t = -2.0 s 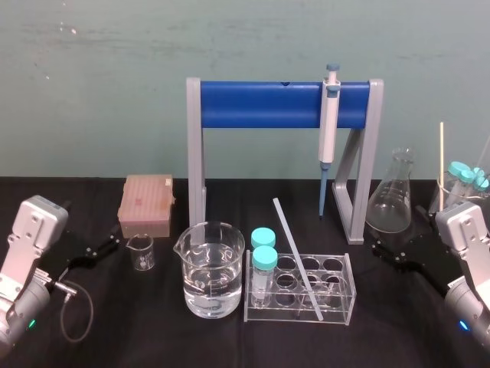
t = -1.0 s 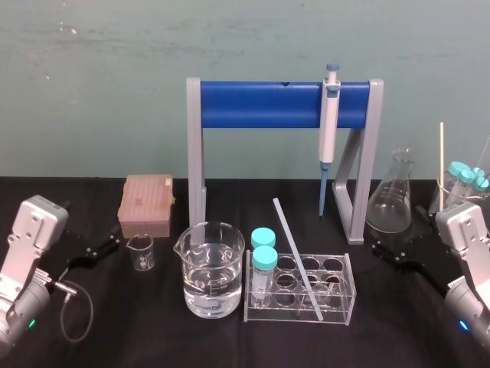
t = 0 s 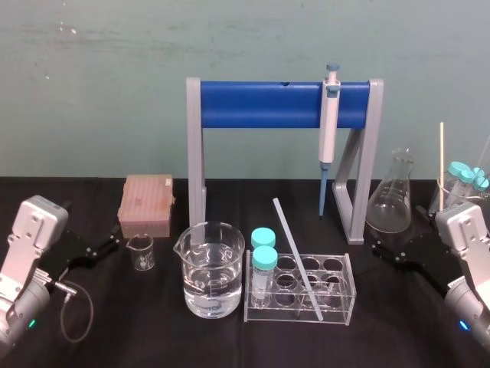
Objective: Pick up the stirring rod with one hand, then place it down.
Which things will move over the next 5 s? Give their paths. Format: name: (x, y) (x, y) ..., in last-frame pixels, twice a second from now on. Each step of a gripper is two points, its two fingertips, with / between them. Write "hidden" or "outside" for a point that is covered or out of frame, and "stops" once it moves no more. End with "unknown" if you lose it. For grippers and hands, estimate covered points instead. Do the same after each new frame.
white stirring rod: (298, 259) (298, 259) (298, 259) (298, 259) (298, 259) (298, 259) (298, 259) (298, 258) (300, 251) (304, 234) (322, 178)
robot's right gripper: (372, 230)/(414, 208) (367, 207)/(405, 200) (317, 218)/(348, 202) (277, 222)/(308, 203) (263, 227)/(294, 207) (260, 229)/(292, 208) (264, 225)/(287, 210) (273, 220)/(281, 215) (277, 212)/(279, 211) (290, 204)/(293, 202) (325, 126)/(329, 124)

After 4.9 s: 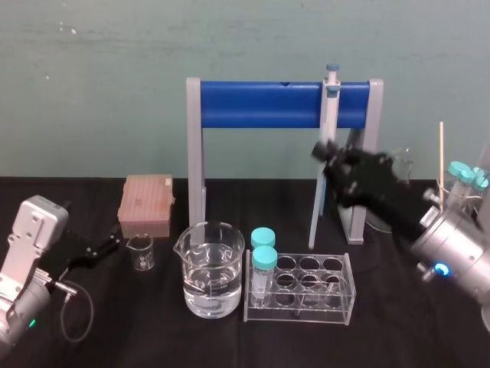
white stirring rod: (318, 186) (338, 144) (337, 148) (336, 152) (337, 156) (337, 162) (336, 169) (336, 169) (334, 173) (332, 208) (326, 217)
robot's right gripper: (316, 143)/(319, 140) (341, 99)/(344, 97) (341, 101)/(344, 99) (338, 107)/(341, 105) (337, 111)/(340, 109) (338, 121)/(341, 118) (337, 127)/(339, 124) (337, 126)/(340, 123) (336, 127)/(338, 125) (330, 171)/(332, 168) (326, 179)/(328, 176)

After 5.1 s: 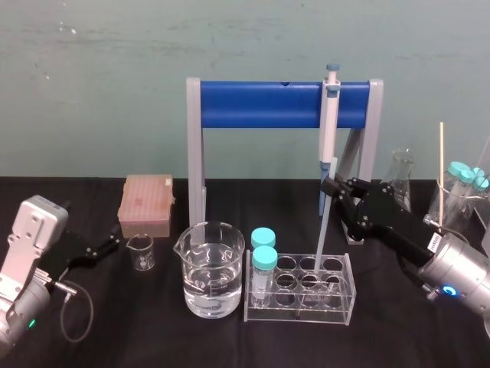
white stirring rod: (325, 217) (316, 225) (309, 240) (306, 251) (304, 254) (301, 257) (297, 260) (292, 263) stops
robot's right gripper: (324, 179)/(326, 176) (313, 189)/(315, 186) (303, 204)/(306, 202) (298, 218)/(300, 216) (297, 220)/(299, 218) (291, 223)/(301, 211) (285, 230)/(306, 204) (318, 192)/(350, 172) (359, 213)/(398, 206) (358, 211)/(397, 203) unknown

